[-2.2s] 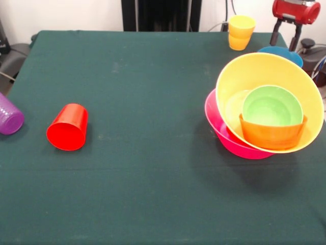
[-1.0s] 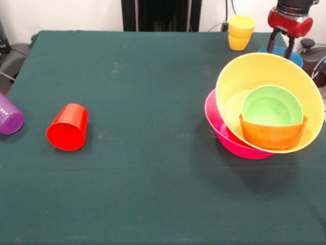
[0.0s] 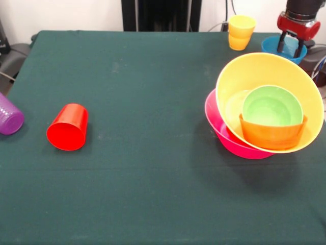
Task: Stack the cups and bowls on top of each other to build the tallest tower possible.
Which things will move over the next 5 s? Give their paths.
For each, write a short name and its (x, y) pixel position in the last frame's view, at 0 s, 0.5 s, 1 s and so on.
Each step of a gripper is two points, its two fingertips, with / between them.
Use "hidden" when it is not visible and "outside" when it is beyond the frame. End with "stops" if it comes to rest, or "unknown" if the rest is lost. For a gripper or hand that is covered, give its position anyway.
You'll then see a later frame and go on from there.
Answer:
blue bowl: (283, 53) (287, 52) (287, 52) (276, 54) (260, 56) (237, 55) (204, 47) (185, 43) (182, 42) (181, 43) (178, 46)
gripper: (294, 59)/(283, 53) (297, 59)/(285, 53) (294, 60)/(282, 54) (277, 64)/(265, 58) (259, 64)/(247, 59) (237, 60)/(225, 55) (204, 57)/(193, 51) (183, 54)/(173, 49) (183, 53)/(172, 48) (182, 54)/(171, 49) (178, 58)/(166, 53)

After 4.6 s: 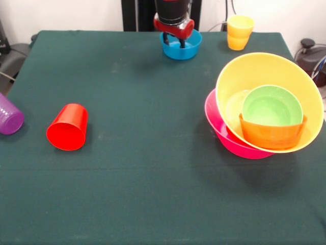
blue bowl: (181, 43) (177, 46) (173, 51) stops
gripper: (181, 55)/(170, 50) (177, 58)/(165, 53) (173, 58)/(161, 53) (174, 56)/(162, 52) (182, 40)/(170, 36) (192, 22)/(179, 18) (195, 16)/(182, 12) (207, 26)/(194, 22) (216, 47)/(203, 43) (209, 47)/(196, 43) (200, 46)/(188, 41)

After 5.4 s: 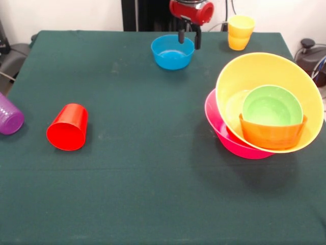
blue bowl: (173, 52) (174, 47) (175, 43) (168, 46) (168, 47) (167, 46) (166, 46) (166, 38) (168, 26) (175, 32) (175, 50)
gripper: (197, 48)/(185, 43) (190, 56)/(179, 51) (184, 64)/(174, 59) (183, 65)/(172, 60) (182, 65)/(171, 60) (178, 61)/(176, 60) (177, 61)/(176, 60) (179, 50)/(179, 50) (186, 34)/(186, 34) (196, 37)/(196, 37) (199, 56)/(199, 56)

